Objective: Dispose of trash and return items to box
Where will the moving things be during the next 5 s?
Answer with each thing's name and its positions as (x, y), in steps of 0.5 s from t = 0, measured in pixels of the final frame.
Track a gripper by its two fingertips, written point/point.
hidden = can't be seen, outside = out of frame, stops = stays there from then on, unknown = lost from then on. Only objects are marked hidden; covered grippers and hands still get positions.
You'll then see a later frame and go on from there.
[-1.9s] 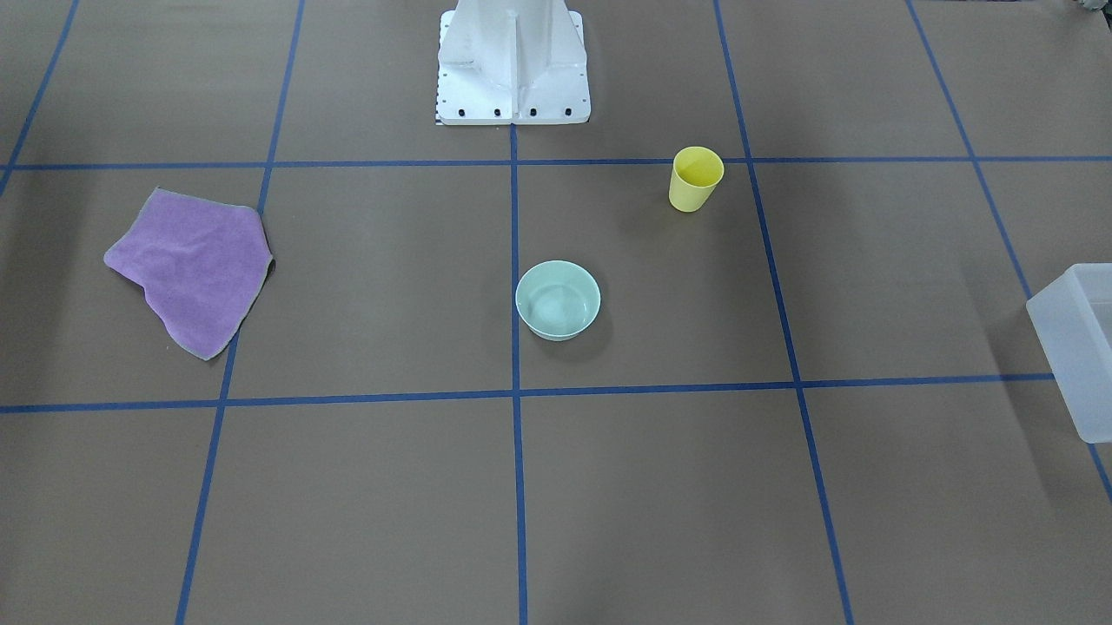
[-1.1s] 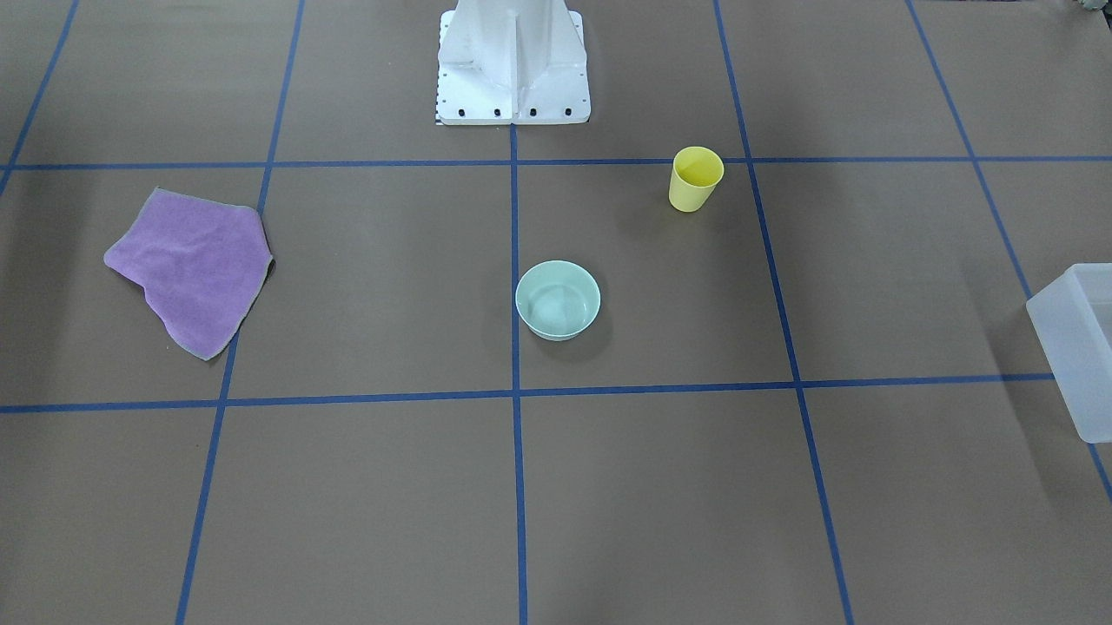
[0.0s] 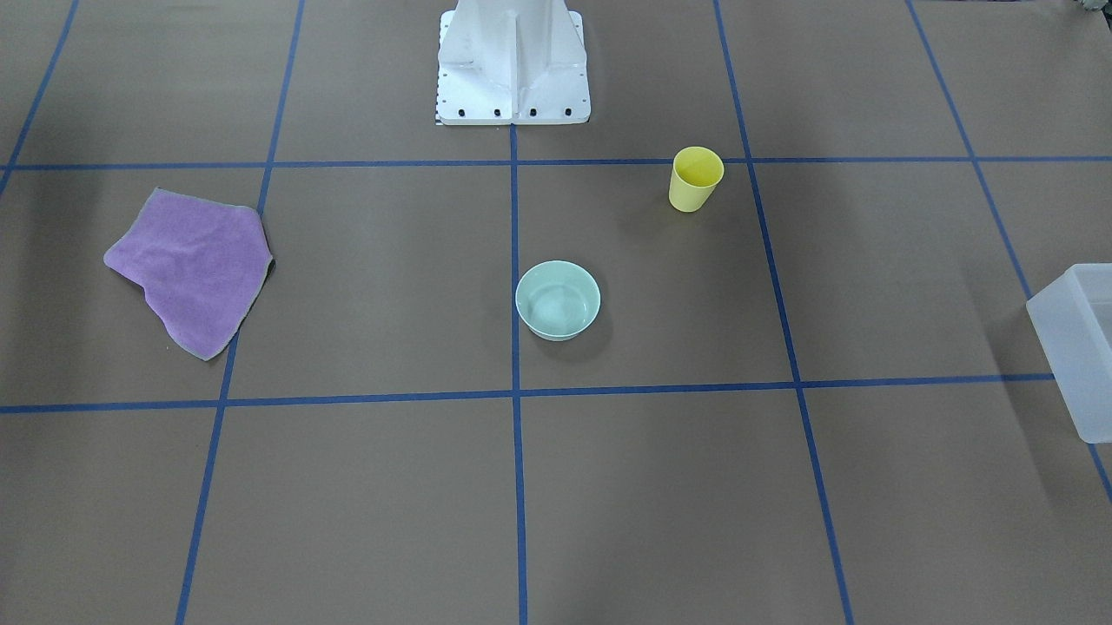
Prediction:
purple cloth: (193, 267) (193, 267) (193, 267) (193, 267) (190, 272) (160, 290) hidden hidden hidden hidden hidden
robot's left gripper: outside outside outside outside outside outside outside outside/(1104, 180) outside/(1086, 189) outside/(1082, 193) outside/(1080, 196)
robot's right gripper: outside (26, 262)/outside (144, 268)/(88, 298) (174, 281)/(129, 310) (165, 288)/(159, 292) (110, 276)/(107, 277) outside outside outside outside outside

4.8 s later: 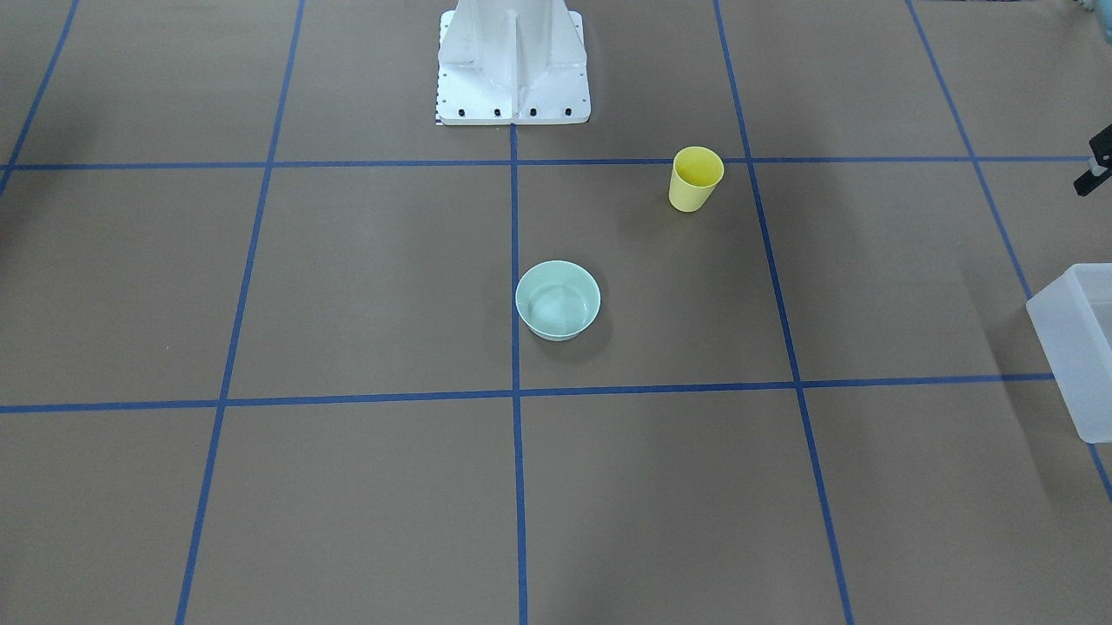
mint green bowl: (558, 300) (558, 300) (558, 300) (558, 300) (558, 300) (558, 300) (558, 300) (568, 300) (619, 302) (857, 317) (1082, 332)
robot's left gripper: outside/(1081, 193) (1052, 223)/(985, 214) (783, 196)/(721, 197) (683, 189)/(624, 193) (634, 237)/(578, 243) (623, 251)/(570, 258) (618, 282)/(570, 290) (589, 291)/(577, 294) (653, 300)/(652, 300) (891, 331)/(890, 331) outside

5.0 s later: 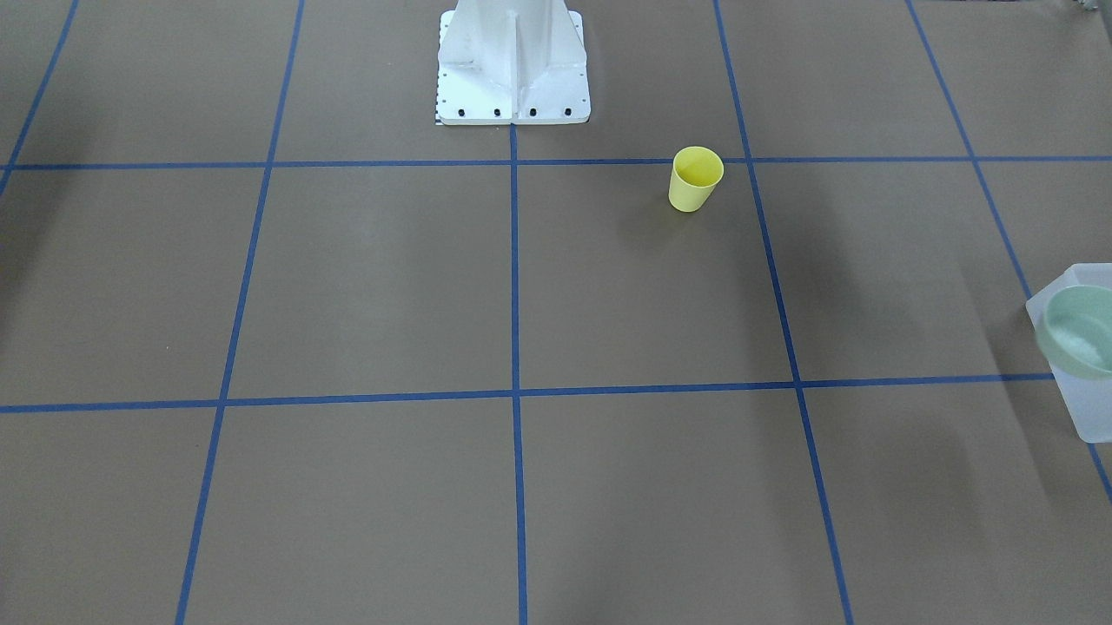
yellow cup: (695, 179) (695, 179) (695, 179) (695, 179) (695, 179) (695, 179) (695, 179) (695, 179) (692, 174) (688, 169) (779, 196)
robot's left gripper: outside outside outside outside (1046, 287)/(988, 275) (822, 202)/(767, 192) (759, 181)/(706, 175) (743, 178)/(694, 172) (730, 181)/(688, 176) (704, 177)/(702, 177) (758, 164)/(756, 164)

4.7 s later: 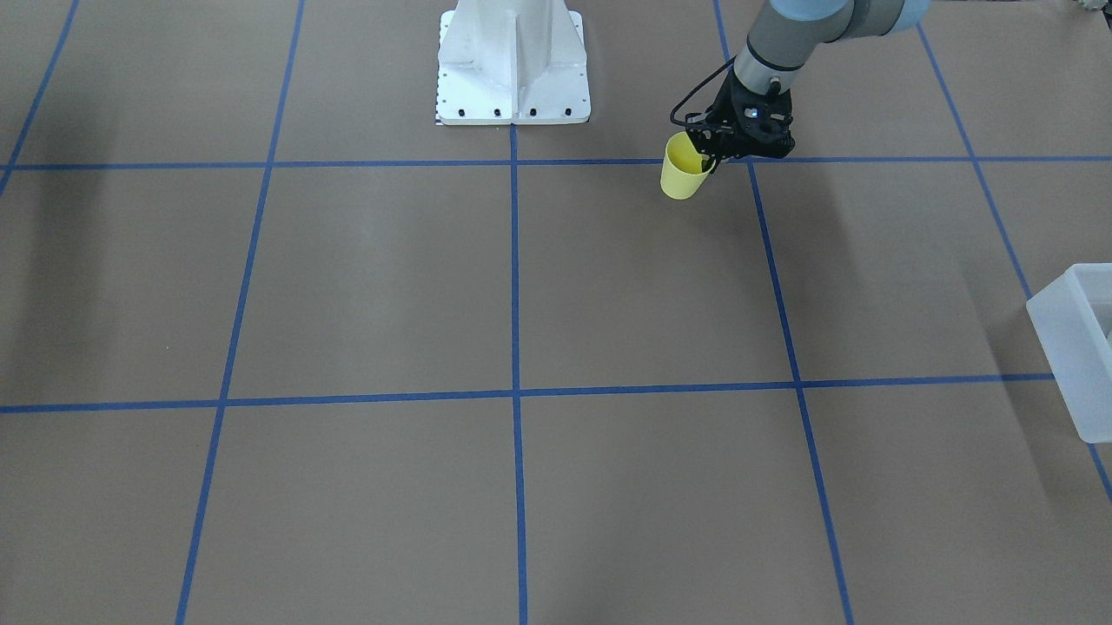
yellow cup: (686, 167) (839, 214) (992, 262) (1109, 299) hidden hidden hidden hidden hidden hidden hidden
robot's left gripper: (707, 170)/(706, 170) (829, 171)/(827, 170) (1033, 230)/(1031, 230) outside outside outside outside outside outside outside outside

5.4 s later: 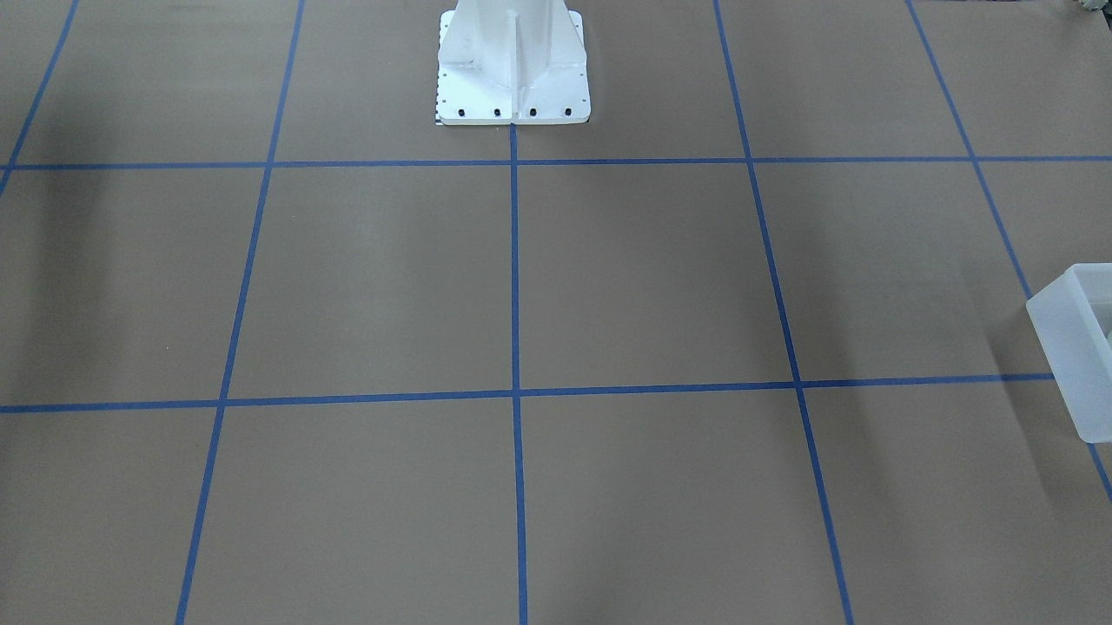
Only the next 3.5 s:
robot's left gripper: outside outside/(1067, 293) (1110, 230)/(1048, 226) outside/(1070, 197) outside/(1086, 191) outside/(1105, 215) outside/(1110, 221) outside/(1110, 219)

